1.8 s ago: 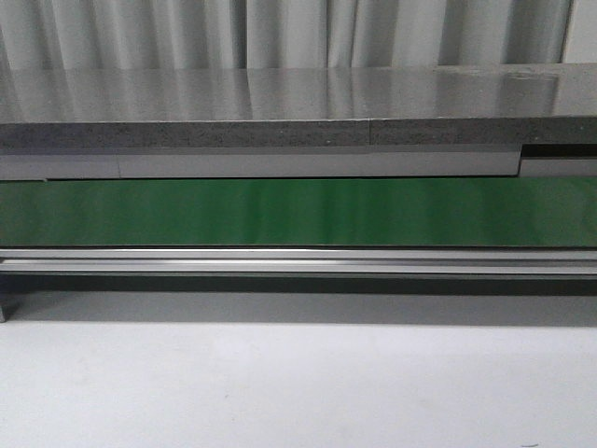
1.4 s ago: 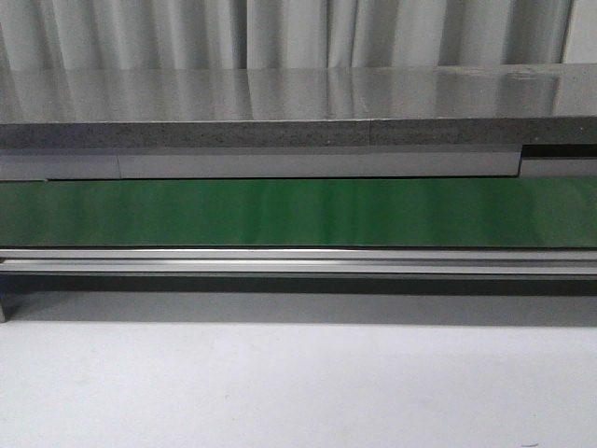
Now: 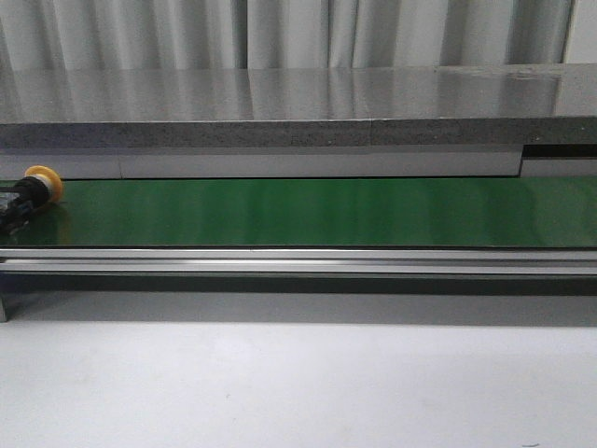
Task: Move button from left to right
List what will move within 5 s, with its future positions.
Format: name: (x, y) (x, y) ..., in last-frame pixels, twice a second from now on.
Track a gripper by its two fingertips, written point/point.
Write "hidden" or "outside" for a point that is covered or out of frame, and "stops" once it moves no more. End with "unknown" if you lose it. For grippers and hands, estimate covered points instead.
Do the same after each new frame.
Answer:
black push button with yellow cap: (26, 199) (53, 201) (88, 202) (125, 202) (162, 202) (200, 202) (237, 202) (276, 201) (314, 201) (354, 201) (393, 201)
robot's right gripper: outside outside outside outside outside outside outside outside outside outside (455, 151)/(524, 153)

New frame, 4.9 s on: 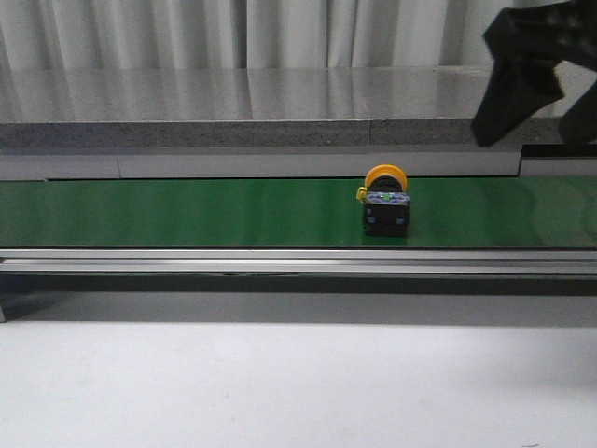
black push button with yellow cap: (385, 201) (425, 201) (461, 188) (480, 169) hidden hidden hidden hidden hidden hidden hidden
robot's right gripper: (485, 139)/(558, 142) (396, 180)/(458, 180) (407, 222)/(446, 221) (522, 141)/(566, 136) outside outside outside outside outside outside outside

